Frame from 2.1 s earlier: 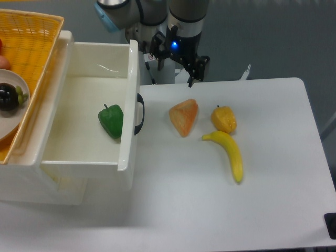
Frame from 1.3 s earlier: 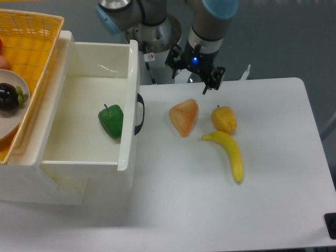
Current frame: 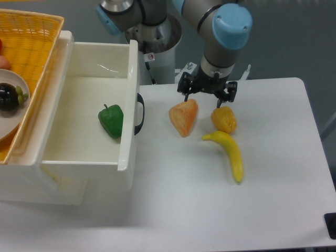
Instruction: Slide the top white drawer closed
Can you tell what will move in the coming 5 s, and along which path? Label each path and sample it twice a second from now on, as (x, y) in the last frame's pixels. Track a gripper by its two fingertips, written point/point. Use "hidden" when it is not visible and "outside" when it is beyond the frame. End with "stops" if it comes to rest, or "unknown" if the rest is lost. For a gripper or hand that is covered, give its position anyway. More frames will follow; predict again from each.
top white drawer: (93, 111) (93, 111) (93, 111) (93, 111) (93, 111) (93, 111) (93, 111) (93, 111) (93, 111) (91, 112) (87, 112)
green bell pepper: (112, 121) (112, 121) (112, 121) (112, 121) (112, 121) (112, 121) (112, 121) (112, 121) (112, 121) (110, 122) (106, 122)
gripper: (218, 104)/(189, 98) (200, 117)/(171, 115) (197, 121)/(168, 118) (197, 127)/(168, 123) (189, 136)/(161, 131) (188, 137)/(161, 132) (184, 137)/(157, 131) (180, 139)/(153, 132) (180, 139)/(152, 132) (178, 138)/(150, 131) (173, 138)/(146, 130)

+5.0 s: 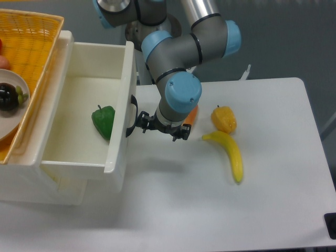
top white drawer: (87, 112) (80, 113) (74, 112) (69, 111) (66, 111) (62, 111) (57, 111) (47, 111) (43, 111) (40, 110) (37, 110)
green bell pepper: (106, 122) (99, 123) (93, 122) (88, 121) (84, 121) (80, 121) (75, 120) (65, 120) hidden hidden hidden
gripper: (173, 138)/(146, 130) (167, 138)/(140, 130) (161, 138)/(133, 129) (155, 137)/(128, 128) (154, 136)/(126, 127) (150, 137)/(122, 127) (145, 137)/(117, 127) (135, 136)/(107, 126) (130, 135)/(103, 125) (126, 134)/(98, 124) (125, 134)/(97, 124)

